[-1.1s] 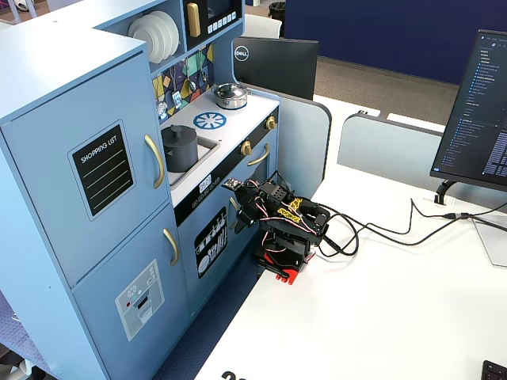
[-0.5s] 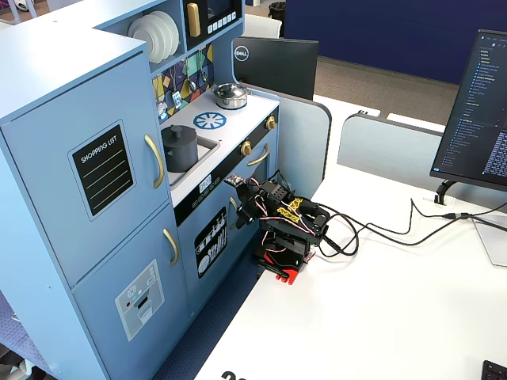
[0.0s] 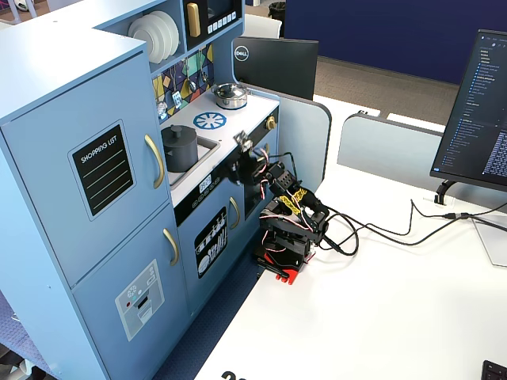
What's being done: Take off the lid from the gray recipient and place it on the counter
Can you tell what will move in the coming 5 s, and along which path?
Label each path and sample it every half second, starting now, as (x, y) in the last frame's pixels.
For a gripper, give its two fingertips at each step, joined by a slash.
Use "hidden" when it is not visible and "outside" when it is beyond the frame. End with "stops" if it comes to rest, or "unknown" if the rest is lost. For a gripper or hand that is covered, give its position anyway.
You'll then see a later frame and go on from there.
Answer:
gray pot lid: (179, 135) (179, 135) (179, 135) (179, 135) (179, 135) (188, 124) (204, 110) (216, 119) (222, 127) stops
black robot gripper: (217, 175)/(221, 168) (197, 142)/(207, 134) (185, 141)/(196, 134) (175, 139)/(186, 132) (169, 136)/(176, 129) (181, 122)/(184, 117) (200, 108)/(203, 105) (211, 116)/(214, 113) (215, 123)/(220, 120) (209, 122)/(222, 118) (212, 116)/(226, 116)

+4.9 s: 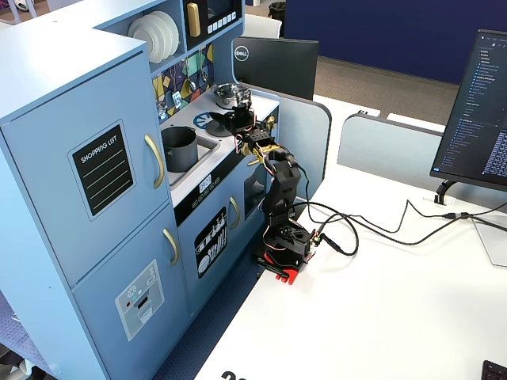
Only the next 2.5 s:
black robot gripper: (209, 112)/(226, 113) (222, 152)/(226, 149) (230, 208)/(229, 204) (235, 230)/(232, 225) stops

